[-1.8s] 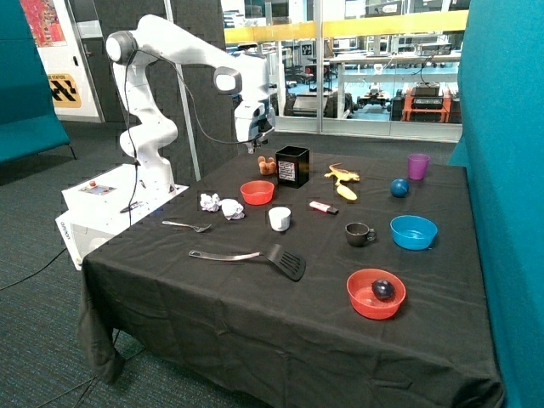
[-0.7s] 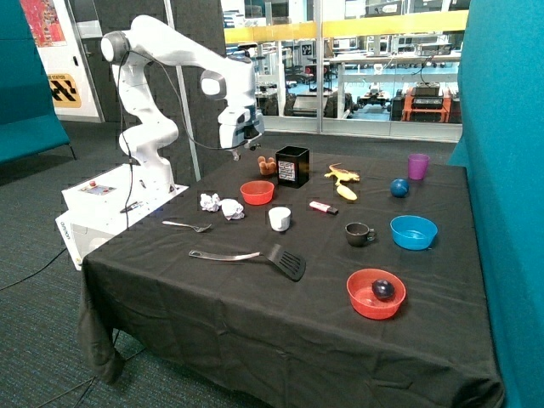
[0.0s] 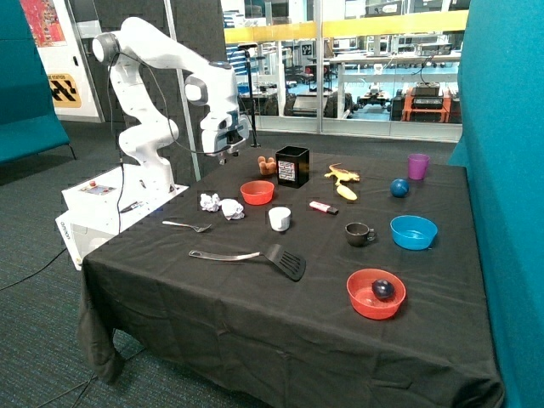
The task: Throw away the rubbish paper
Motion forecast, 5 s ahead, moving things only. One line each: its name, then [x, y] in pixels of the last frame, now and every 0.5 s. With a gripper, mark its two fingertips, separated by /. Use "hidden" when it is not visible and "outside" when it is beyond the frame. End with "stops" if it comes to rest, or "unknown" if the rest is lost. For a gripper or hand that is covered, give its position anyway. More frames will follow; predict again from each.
gripper: [225, 164]/[235, 158] [220, 176]/[231, 168] [219, 185]/[230, 177] [210, 192]/[223, 183] [201, 194]/[215, 185] [197, 197]/[212, 187] [199, 204]/[213, 195] [207, 207]/[220, 198] [209, 207]/[222, 198] [208, 206]/[220, 198] [214, 204]/[221, 201]

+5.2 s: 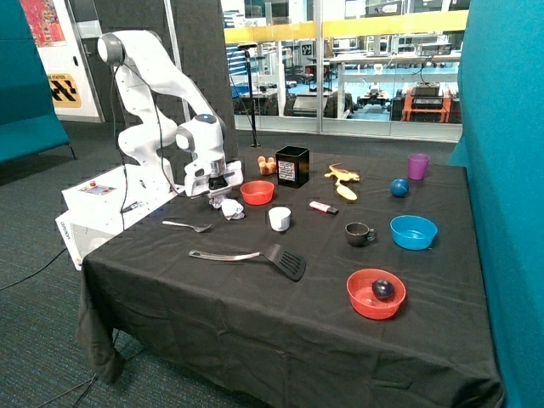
crumpled white paper: [218, 201] [221, 189] [230, 174] [246, 159] [260, 151] [273, 147] [286, 143] [293, 142] [293, 143] hidden hidden
gripper: [215, 203]/[221, 202] [218, 195]/[223, 193] [228, 177]/[231, 175] [246, 162]/[248, 160] [265, 149]/[266, 146] [278, 143]/[277, 141] [290, 143]/[290, 141] [297, 145]/[296, 143] [296, 146]/[295, 144] [291, 151]/[291, 145] [290, 151]/[291, 145]

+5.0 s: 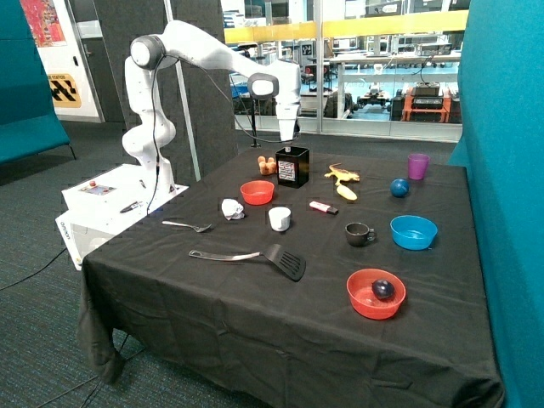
gripper: [290, 151]/[291, 145] [281, 153]/[286, 146] [269, 154]/[275, 148] [253, 157]/[260, 150] [237, 165]/[246, 157] [230, 174]/[241, 166] [225, 184]/[236, 175] [224, 196]/[237, 186] [226, 205]/[238, 195] [227, 210]/[239, 200] [229, 212]/[240, 204]

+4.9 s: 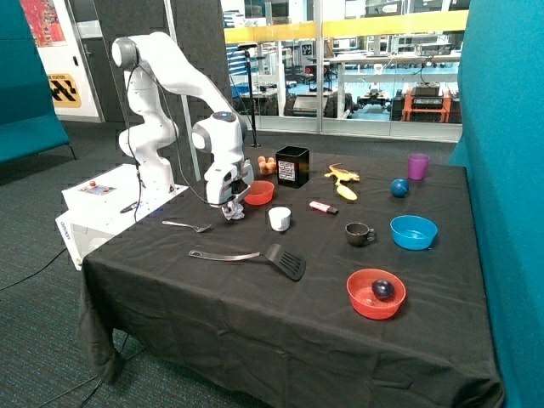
crumpled white paper: [232, 209] [233, 209] [236, 208] [240, 200] [248, 180] [258, 161] [269, 150] [280, 141] [289, 140] [291, 141] hidden
gripper: [229, 212]/[240, 203] [232, 212]/[240, 206] [235, 210]/[238, 207] [238, 201]/[241, 199] [247, 179]/[249, 177] [260, 161]/[262, 160] [272, 148]/[273, 147] [283, 141]/[283, 140] [294, 139]/[294, 138] [296, 142]/[295, 140] [296, 145]/[295, 141]

